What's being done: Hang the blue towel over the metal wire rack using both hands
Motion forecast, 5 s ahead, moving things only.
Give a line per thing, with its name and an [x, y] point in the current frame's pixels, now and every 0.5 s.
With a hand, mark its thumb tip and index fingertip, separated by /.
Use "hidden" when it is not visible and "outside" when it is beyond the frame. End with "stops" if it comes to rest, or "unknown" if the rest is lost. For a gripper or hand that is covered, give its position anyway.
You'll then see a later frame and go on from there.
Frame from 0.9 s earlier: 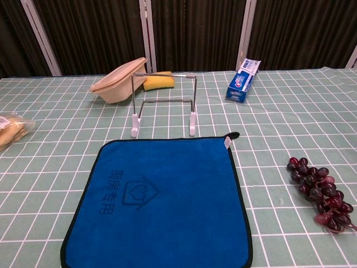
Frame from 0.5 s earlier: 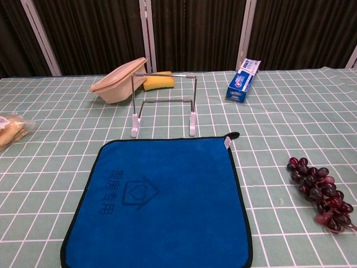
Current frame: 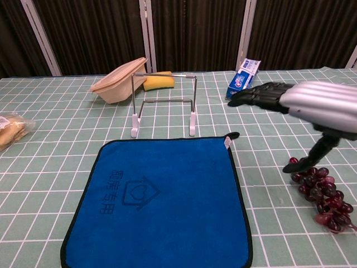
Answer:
left robot hand: outside outside outside outside outside outside [0, 159]/[0, 115] [42, 178]/[62, 142] [78, 194]/[111, 165] [88, 195]/[121, 168] [98, 188]/[122, 171]
right robot hand: [283, 170]/[228, 104] [237, 193]/[178, 145] [235, 189]/[178, 148] [242, 187]/[185, 147] [236, 188]/[181, 146] [223, 181]/[203, 166] [217, 177]/[211, 173] [215, 173]/[209, 169] [215, 170]/[208, 167] [215, 170]/[208, 166] [217, 168]/[210, 165]

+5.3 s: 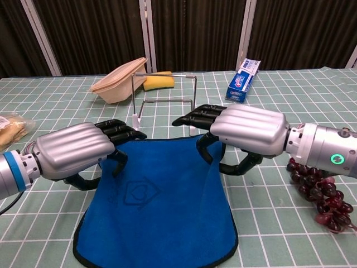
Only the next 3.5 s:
blue towel: [158, 202] [162, 165] [164, 93] [162, 74] [160, 70] [152, 91] [153, 98] [152, 104]
left robot hand: [103, 180]/[114, 176] [100, 138]/[112, 129] [103, 64]/[116, 50] [104, 43]/[115, 30] [104, 36]/[113, 25] [95, 64]/[105, 53] [94, 78]/[105, 64] [91, 90]/[114, 65]
right robot hand: [219, 167]/[211, 164] [212, 121]/[202, 114] [205, 38]/[196, 24] [205, 25]/[197, 12] [208, 31]/[200, 22] [206, 61]/[199, 52] [212, 72]/[201, 55] [216, 87]/[191, 37]

